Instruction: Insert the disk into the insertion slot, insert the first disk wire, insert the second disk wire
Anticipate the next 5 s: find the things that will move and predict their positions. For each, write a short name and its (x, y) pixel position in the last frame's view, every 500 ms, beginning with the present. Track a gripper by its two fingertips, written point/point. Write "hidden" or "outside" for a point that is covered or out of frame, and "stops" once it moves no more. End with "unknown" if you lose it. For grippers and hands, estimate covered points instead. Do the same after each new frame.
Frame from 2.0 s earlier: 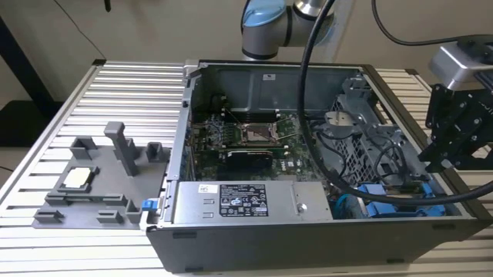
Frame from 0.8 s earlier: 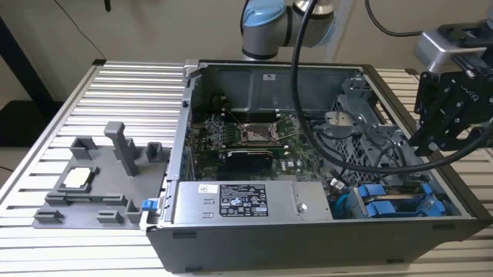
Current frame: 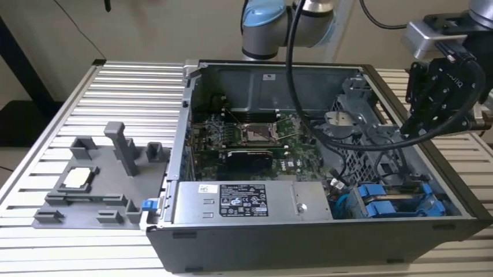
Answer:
gripper: (408, 132)/(413, 140) (405, 128)/(411, 136) (405, 128)/(411, 136) (405, 128)/(411, 136) (404, 128)/(409, 136) (399, 128)/(404, 136) (394, 128)/(399, 136) (390, 128)/(395, 136) (387, 128)/(392, 137) (381, 128)/(386, 136) (373, 126)/(377, 134)

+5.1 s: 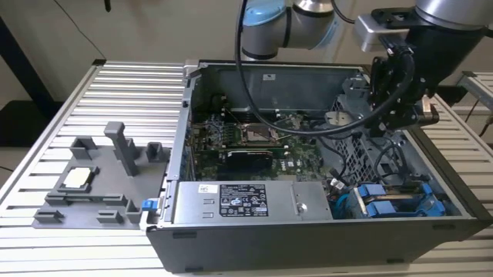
gripper: (372, 126)/(376, 134) (367, 126)/(371, 134) (365, 127)/(370, 135) (359, 127)/(364, 135) (352, 128)/(357, 136) stops

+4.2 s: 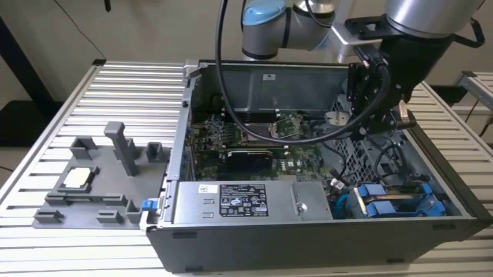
black disk wire: (335, 148) (335, 148) (335, 148) (335, 148) (336, 148) (336, 148) (336, 148) (336, 148) (340, 151) (345, 154) (351, 157)
gripper: (352, 130)/(356, 138) (352, 130)/(356, 138) (352, 130)/(357, 138) (352, 131)/(356, 138) (353, 133)/(355, 136) (353, 133)/(355, 136) (353, 133)/(355, 136) (354, 134)/(356, 137) (359, 140)/(360, 143) (365, 148)/(367, 151) (372, 155)/(374, 158)

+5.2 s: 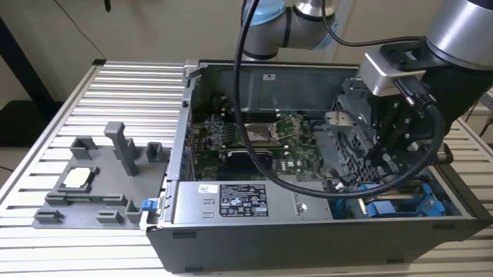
black disk wire: (354, 158) (357, 159) (360, 159) (364, 159) (365, 159) (366, 159) stops
gripper: (376, 158)/(378, 162) (383, 164)/(385, 167) (391, 168)/(393, 171) (395, 170)/(398, 174) (398, 172)/(400, 176) (398, 173)/(400, 177) (398, 175)/(400, 178) (398, 177)/(400, 180) (399, 179)/(401, 182) stops

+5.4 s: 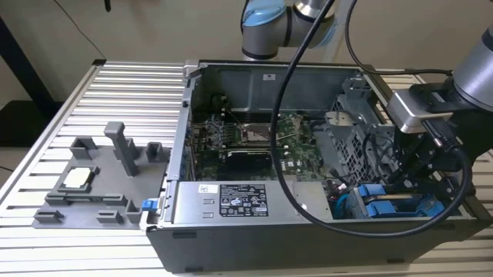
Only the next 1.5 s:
gripper: (397, 182)/(399, 186) (396, 180)/(401, 188) (403, 172)/(408, 180) (411, 162)/(416, 171)

